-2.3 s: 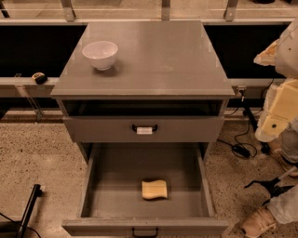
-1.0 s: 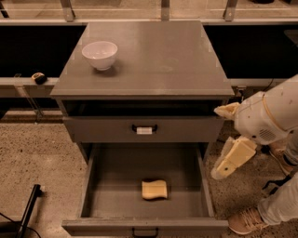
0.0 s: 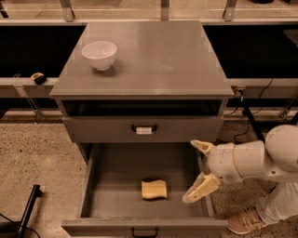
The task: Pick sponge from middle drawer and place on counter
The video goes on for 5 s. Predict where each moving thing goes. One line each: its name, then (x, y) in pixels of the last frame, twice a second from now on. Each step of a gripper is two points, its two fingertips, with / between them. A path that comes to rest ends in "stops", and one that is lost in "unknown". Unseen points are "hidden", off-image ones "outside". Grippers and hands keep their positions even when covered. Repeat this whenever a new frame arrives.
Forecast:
robot gripper: (191, 142)/(184, 200) (183, 143)/(176, 200) (175, 145)/(169, 199) (169, 146)/(163, 198) (169, 145)/(162, 196) (162, 153)/(161, 201) (162, 161)/(162, 206) (165, 163)/(163, 206) (161, 164)/(159, 206) (157, 166)/(156, 205) (157, 169)/(156, 203)

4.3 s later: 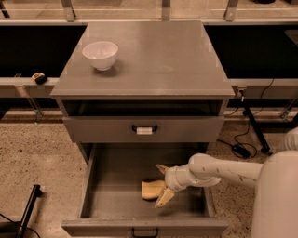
yellow sponge: (155, 190) (155, 190) (154, 189) (154, 186) (155, 181) (156, 178) (156, 178) (156, 178) (155, 179) (154, 181) (151, 185)
robot gripper: (156, 165)/(156, 206) (157, 168)/(156, 204) (156, 175)/(155, 198) (154, 182)/(154, 192) (155, 177)/(154, 196) (157, 168)/(156, 204) (160, 163)/(158, 204) (161, 164)/(158, 198) (160, 168)/(157, 193) (159, 171)/(156, 190) (155, 175)/(154, 193)

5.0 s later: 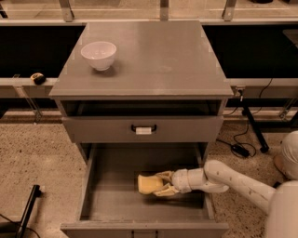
yellow sponge: (151, 185) (153, 195) (157, 192) (162, 184) (162, 181) (156, 160) (156, 132) (158, 102) (162, 74) (162, 74) (166, 66)
robot gripper: (155, 175)/(154, 193) (157, 182)/(158, 204) (161, 178)/(163, 203) (166, 168)/(169, 195) (166, 164)/(169, 192) (161, 143)/(164, 170) (162, 116)/(161, 143) (166, 88)/(163, 114) (173, 61)/(167, 86) (172, 61)/(166, 85) (177, 56)/(169, 77)

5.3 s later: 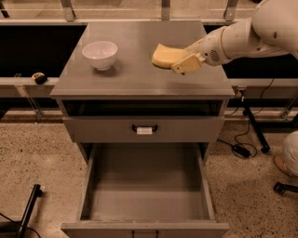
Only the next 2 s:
yellow sponge: (170, 58) (173, 58) (176, 65) (177, 67) (176, 77)
robot gripper: (182, 51)/(172, 68) (184, 53)/(175, 67) (185, 61)/(177, 73) (185, 62)/(176, 74) (183, 66)/(172, 77)

